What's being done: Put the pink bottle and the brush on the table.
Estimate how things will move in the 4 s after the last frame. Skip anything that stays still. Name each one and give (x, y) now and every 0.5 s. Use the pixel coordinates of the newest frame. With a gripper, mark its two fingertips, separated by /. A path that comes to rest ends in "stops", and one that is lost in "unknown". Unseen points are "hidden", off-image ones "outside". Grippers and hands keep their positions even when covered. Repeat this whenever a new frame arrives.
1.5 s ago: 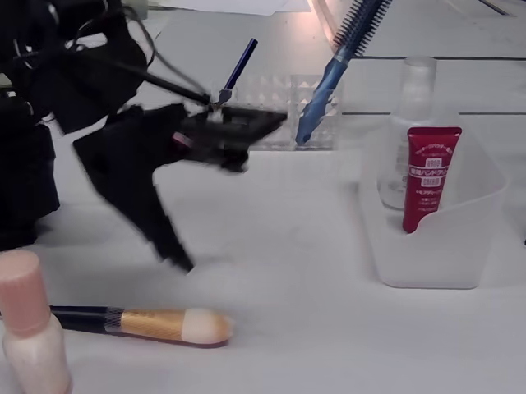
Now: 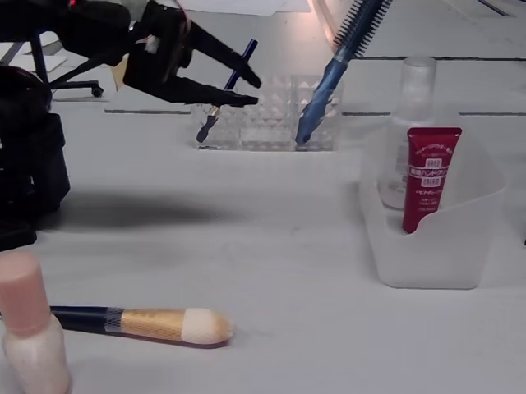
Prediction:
gripper: (258, 104)/(259, 101) (216, 166)/(216, 166) (204, 186)/(204, 186) (194, 194)/(194, 194) stops

